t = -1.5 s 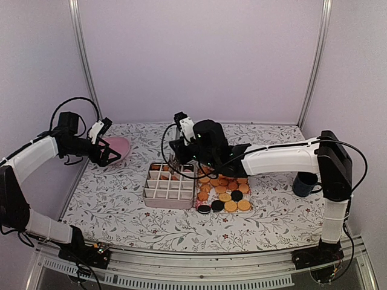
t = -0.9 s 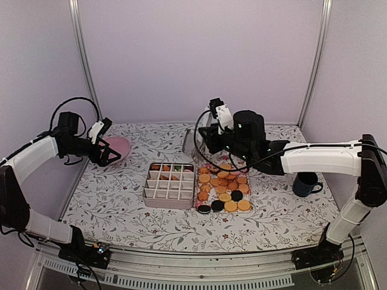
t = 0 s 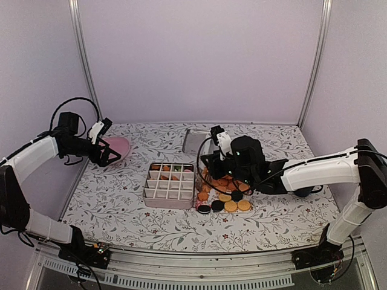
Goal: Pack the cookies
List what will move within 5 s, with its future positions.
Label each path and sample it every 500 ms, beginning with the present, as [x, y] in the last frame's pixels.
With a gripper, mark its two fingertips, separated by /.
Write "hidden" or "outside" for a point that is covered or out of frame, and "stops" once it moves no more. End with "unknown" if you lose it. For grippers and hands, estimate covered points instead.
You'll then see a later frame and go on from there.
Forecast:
metal tongs with white handle: [209, 163] [205, 166] [202, 169] [206, 171] [210, 172] [208, 172] [208, 172] [208, 171] [205, 168] stops
robot's right gripper: [202, 157]/[210, 154] [197, 157]/[207, 154] [198, 165]/[207, 162] [203, 168]/[212, 165] [208, 172]/[217, 169] [207, 167]/[217, 163] [205, 166]/[215, 162] [203, 167]/[213, 164] [202, 162]/[212, 159] [198, 163]/[208, 159] [201, 163]/[209, 160]

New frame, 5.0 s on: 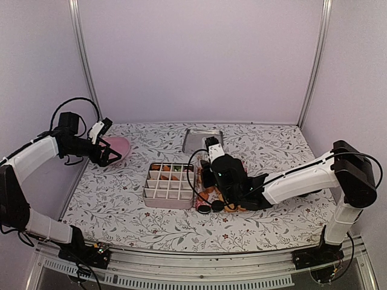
metal tongs with white handle: [204, 167] [202, 167] [200, 166] [200, 171] [200, 175] [199, 176] [200, 172] [202, 153] [192, 143] [186, 146] [184, 149]
orange leaf-shaped cookie: [203, 196] [203, 196] [203, 197] [203, 197] [202, 198] hidden hidden [203, 179] [193, 168] [188, 170] [187, 173]
robot's right gripper: [201, 163]/[209, 160] [206, 146]/[213, 143] [196, 161]/[204, 158] [194, 171]/[203, 168] [198, 173]/[208, 169] [196, 173]/[207, 170] [201, 171]/[206, 170] [202, 145]/[208, 143] [188, 129]/[194, 127] [183, 139]/[189, 137] [182, 145]/[190, 141]

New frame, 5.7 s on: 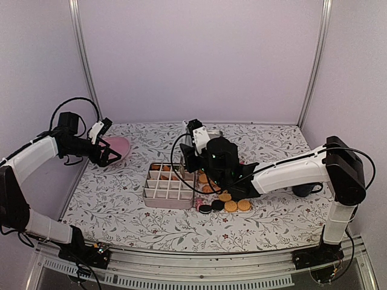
metal tongs with white handle: [184, 150] [198, 148] [207, 160] [205, 165] [203, 165] [202, 163] [192, 161] [166, 158] [146, 155] [153, 154] [171, 154]
orange swirl cookie: [207, 189] [207, 189] [207, 189] [207, 189] [207, 188] [207, 187] [198, 186] [173, 184] [152, 183] stops
robot's right gripper: [181, 145]/[191, 141] [195, 143]/[204, 140] [204, 154]/[214, 151] [202, 161]/[213, 157] [198, 162]/[207, 158] [196, 164]/[204, 160] [196, 142]/[204, 139] [150, 140]/[157, 136] [142, 152]/[150, 147] [142, 152]/[150, 147] [181, 144]/[190, 140]

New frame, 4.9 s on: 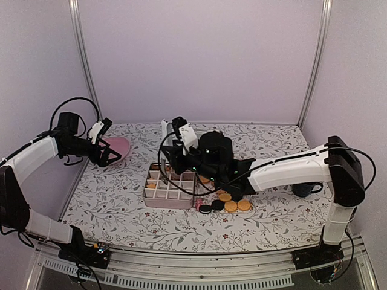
metal tongs with white handle: [165, 152] [191, 158] [216, 164] [216, 166] [209, 166] [210, 163] [212, 160] [208, 161] [204, 162] [208, 165] [209, 166]
round orange cookie: [221, 189] [221, 189] [221, 189] [220, 189] [219, 189] [220, 187] [221, 183] [218, 187] [214, 192] stops
robot's right gripper: [162, 147]/[171, 142] [213, 159]/[223, 154] [218, 161]/[228, 157] [209, 162]/[219, 159] [204, 164]/[213, 160] [205, 163]/[213, 160] [207, 157]/[214, 154] [208, 154]/[214, 152] [202, 156]/[209, 153] [203, 161]/[212, 157] [204, 162]/[212, 159]

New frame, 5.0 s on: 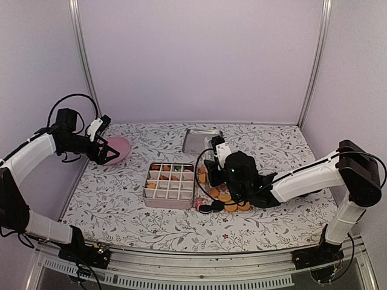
metal tongs with white handle: [209, 166] [211, 166] [211, 165] [213, 163] [204, 146] [169, 150] [158, 155] [158, 157] [173, 156] [188, 155] [203, 153]
round orange cookie: [213, 192] [214, 194] [214, 195] [216, 193] [207, 176] [176, 180] [166, 184] [164, 186] stops
robot's right gripper: [204, 162]/[212, 159] [207, 163]/[214, 160] [208, 161]/[215, 159] [208, 160]/[215, 158] [207, 147]/[214, 145] [161, 142]/[168, 138] [152, 153]/[158, 149] [151, 153]/[158, 149] [151, 153]/[158, 148] [150, 153]/[157, 148] [161, 145]/[168, 140]

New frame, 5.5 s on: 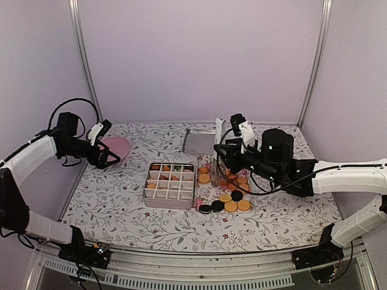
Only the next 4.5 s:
metal tongs with white handle: [218, 152] [220, 170] [216, 174] [213, 173] [213, 169] [214, 161] [224, 170] [230, 172] [225, 169] [219, 160]
round yellow cookie: [225, 197] [226, 197] [227, 197] [226, 196] [225, 195] [224, 195] [225, 195] [227, 196] [224, 192] [217, 184]
robot's right gripper: [214, 147]/[222, 143] [217, 171]/[224, 166] [211, 174]/[217, 168] [207, 172]/[213, 165] [205, 175]/[212, 166] [206, 163]/[214, 155] [216, 171]/[224, 164] [222, 173]/[230, 166] [221, 172]/[227, 167] [207, 148]/[214, 143]

